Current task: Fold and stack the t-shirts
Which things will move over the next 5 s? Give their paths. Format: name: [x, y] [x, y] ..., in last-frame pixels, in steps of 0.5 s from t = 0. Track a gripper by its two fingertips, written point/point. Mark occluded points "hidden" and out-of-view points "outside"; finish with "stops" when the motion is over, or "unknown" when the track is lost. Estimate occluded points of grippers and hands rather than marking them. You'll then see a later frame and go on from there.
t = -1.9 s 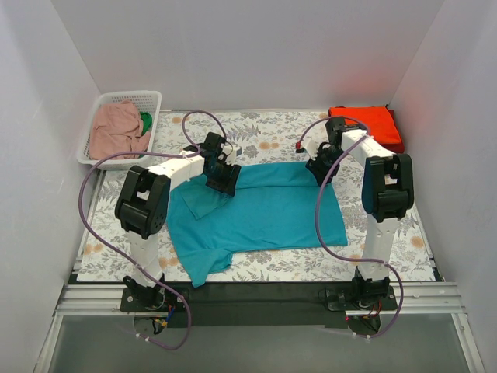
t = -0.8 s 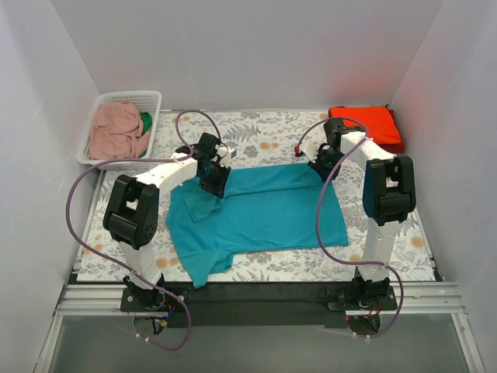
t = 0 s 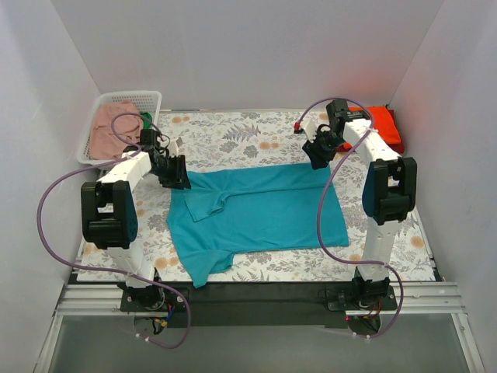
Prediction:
teal t-shirt: [252, 218] [252, 218] [252, 218] [252, 218] [252, 218] [252, 219] [252, 219] [250, 215] [248, 194] [247, 186] [247, 186]
robot's left gripper: [184, 188]/[191, 187] [184, 205]/[192, 204] [186, 205]/[194, 203] [189, 204]/[194, 203] [191, 204]/[192, 204] [191, 209]/[192, 209] [187, 197]/[194, 196] [188, 188]/[191, 188] [190, 154]/[196, 153] [179, 167]/[190, 170] [178, 212]/[186, 217]
robot's right gripper: [313, 169]/[317, 162] [310, 173]/[314, 167] [311, 173]/[314, 167] [311, 173]/[315, 167] [312, 173]/[315, 167] [312, 173]/[315, 167] [310, 174]/[313, 170] [308, 172]/[310, 171] [306, 158]/[315, 151] [306, 175]/[314, 163] [320, 225]/[324, 217]

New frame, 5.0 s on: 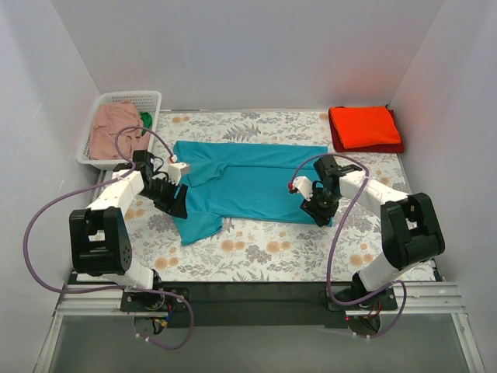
robot's left gripper: [179, 212]/[187, 216] [177, 216]/[185, 222] [183, 224]/[191, 232] [183, 219]/[191, 228] [181, 224]/[187, 234] [180, 234]/[181, 235] [177, 228]/[177, 229] [179, 194]/[180, 195] [182, 181]/[183, 182] [184, 174]/[185, 175] [164, 176]/[173, 180]
robot's right gripper: [319, 225]/[323, 217] [322, 224]/[326, 217] [325, 225]/[328, 220] [328, 221]/[328, 221] [328, 220]/[328, 220] [328, 220]/[328, 220] [339, 219]/[339, 219] [332, 194]/[332, 194] [328, 181]/[328, 181] [327, 180]/[327, 180] [332, 182]/[339, 173]

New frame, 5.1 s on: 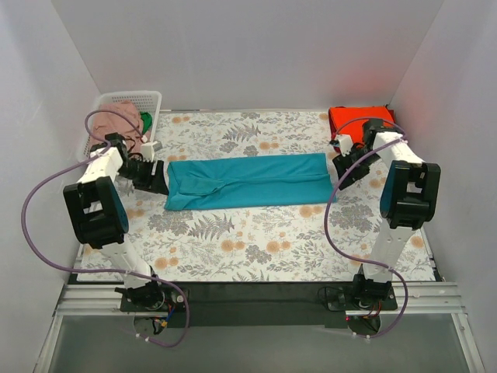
teal t-shirt: [250, 182] [250, 182] [250, 182] [252, 187] [255, 196] stops
robot's left gripper: [159, 192]/[169, 193] [166, 200]/[177, 200] [169, 202]/[178, 201] [170, 206]/[171, 206] [170, 229]/[174, 229] [171, 205]/[179, 204] [184, 213]/[191, 211] [183, 216]/[191, 213] [189, 201]/[190, 201] [190, 181]/[196, 179] [197, 187]/[203, 185]
robot's right gripper: [339, 189]/[347, 184] [329, 195]/[337, 192] [332, 195]/[332, 195] [337, 198]/[337, 198] [339, 211]/[341, 210] [316, 184]/[321, 180] [258, 194]/[261, 189] [255, 201]/[257, 196] [267, 205]/[270, 200] [276, 207]/[279, 202] [303, 190]/[306, 187]

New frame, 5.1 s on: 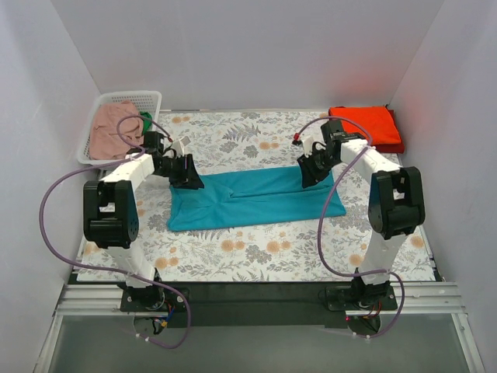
teal t-shirt: [255, 197] [252, 200] [248, 203] [244, 206] [242, 199] [243, 194] [250, 179] [252, 171] stops
robot's left gripper: [198, 188]/[204, 186] [196, 190]/[202, 188] [198, 142]/[206, 141] [209, 182]/[214, 181] [232, 164]/[239, 165] [219, 169]/[226, 169] [222, 189]/[229, 188] [228, 174]/[234, 173] [214, 172]/[224, 173] [213, 215]/[217, 228] [225, 221]/[226, 236]
robot's right gripper: [302, 187]/[306, 183] [305, 198]/[308, 195] [288, 214]/[289, 210] [282, 220]/[282, 219] [267, 231]/[268, 229] [264, 177]/[267, 174] [268, 165]/[271, 164] [270, 150]/[274, 148] [275, 155]/[288, 147] [273, 231]/[275, 220] [274, 236]/[276, 224]

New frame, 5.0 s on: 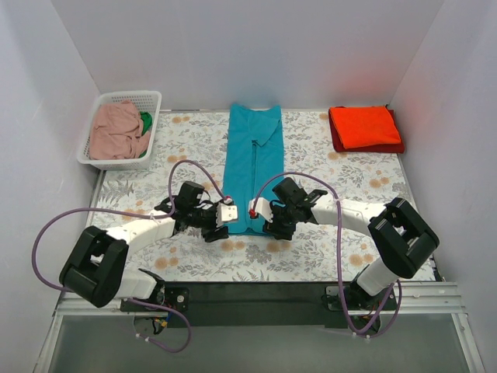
teal t-shirt: [253, 171] [253, 171] [253, 171] [254, 167] [256, 161] [257, 155] stops
robot's left gripper: [228, 222]/[229, 237] [230, 229]/[230, 232] [228, 237]/[227, 238] [229, 194]/[229, 196] [232, 172]/[232, 174] [235, 155]/[236, 157] [225, 142]/[230, 152] [228, 177]/[231, 186] [229, 187]/[232, 197] [231, 187]/[231, 188] [229, 176]/[230, 177]
robot's right gripper: [276, 238]/[277, 225] [273, 229]/[273, 229] [279, 235]/[279, 235] [280, 203]/[280, 203] [280, 171]/[280, 171] [281, 155]/[281, 155] [287, 152]/[291, 140] [283, 179]/[285, 174] [284, 192]/[285, 186] [284, 187]/[284, 187] [287, 166]/[287, 166]

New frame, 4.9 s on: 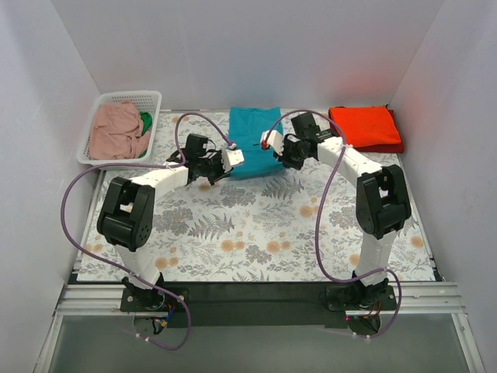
teal t-shirt: [256, 143] [256, 185] [255, 209] [251, 210] [250, 220] [250, 228] stops
robot's left gripper: [230, 175]/[231, 176] [228, 203]/[228, 205] [222, 243]/[222, 245] [223, 199]/[223, 200] [221, 217]/[222, 218] [227, 209]/[228, 220] [250, 215]/[249, 226] [251, 221]/[251, 224] [253, 218]/[253, 219] [254, 198]/[254, 200] [251, 215]/[251, 216]
robot's right gripper: [284, 166]/[284, 166] [292, 202]/[292, 202] [293, 230]/[293, 230] [280, 200]/[280, 200] [280, 215]/[280, 215] [273, 197]/[274, 194] [251, 202]/[252, 202] [251, 212]/[252, 212] [252, 216]/[252, 216] [252, 216]/[253, 217] [255, 202]/[256, 201]

